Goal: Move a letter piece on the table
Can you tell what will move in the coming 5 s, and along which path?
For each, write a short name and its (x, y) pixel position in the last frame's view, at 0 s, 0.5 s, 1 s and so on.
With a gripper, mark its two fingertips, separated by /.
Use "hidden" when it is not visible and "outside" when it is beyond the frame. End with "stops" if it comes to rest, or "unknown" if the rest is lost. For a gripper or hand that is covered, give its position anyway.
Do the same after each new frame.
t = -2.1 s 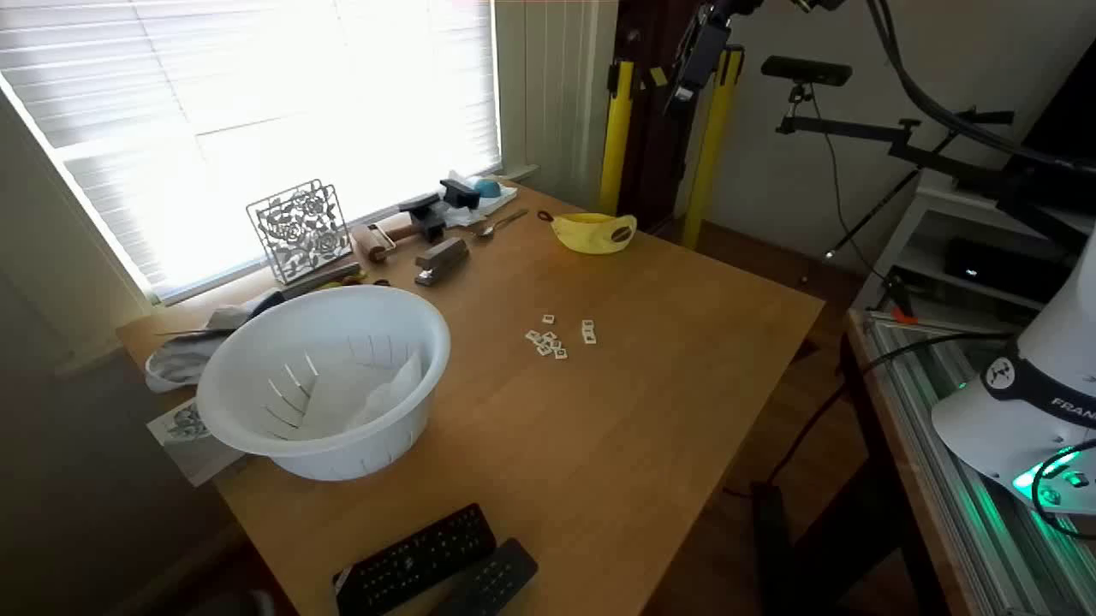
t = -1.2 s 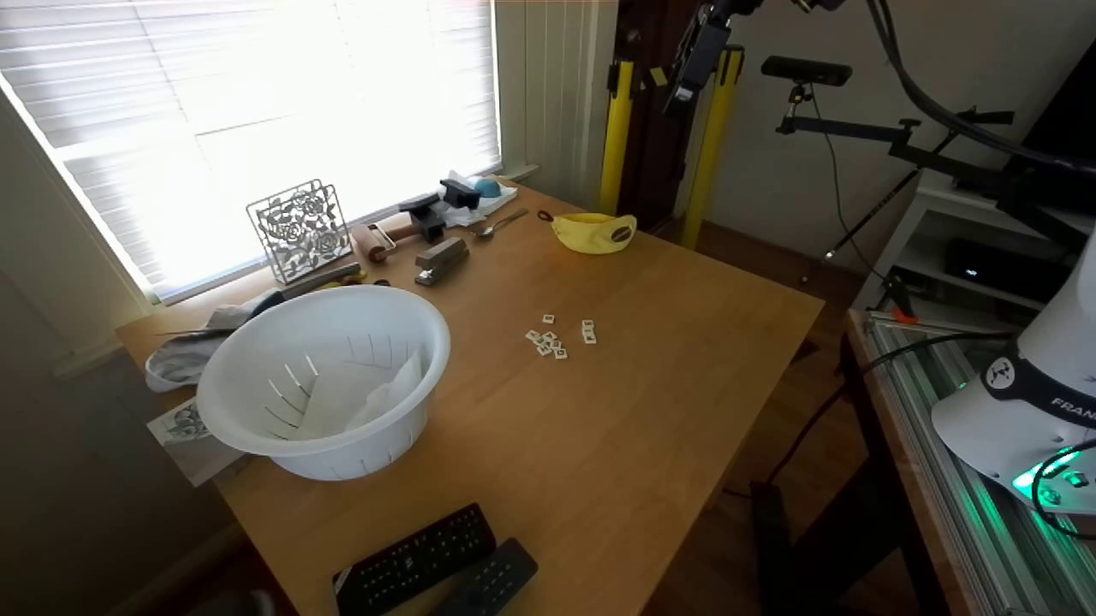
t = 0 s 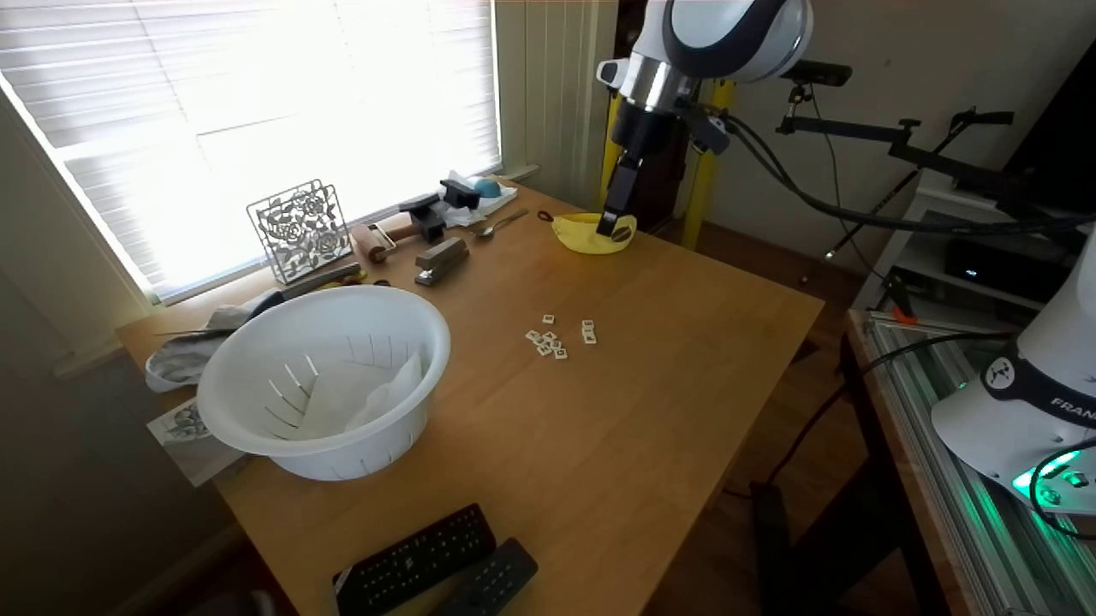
white letter tile: (548, 318) (548, 318) (548, 318) (548, 318) (548, 318) (548, 318) (548, 318) (549, 318) (554, 316) (571, 315) (588, 317)
gripper: (610, 213)/(604, 233) (595, 237)/(588, 260) (593, 245)/(586, 268) (591, 251)/(583, 275) (577, 277)/(570, 297) (561, 298)/(558, 305) (553, 312)/(553, 313) (548, 316)/(548, 317) (554, 314)/(553, 314) (573, 313)/(573, 313) (590, 315)/(590, 316)

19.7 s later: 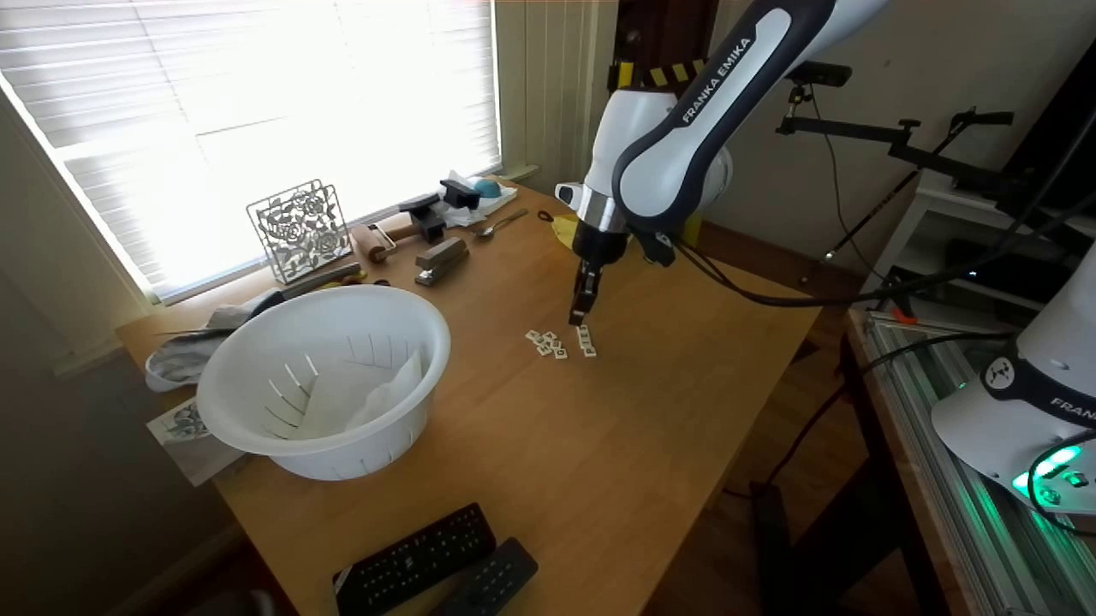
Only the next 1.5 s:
gripper: (576, 316)/(575, 324) (586, 298)/(587, 322) (594, 285)/(598, 314) (598, 279)/(603, 309)

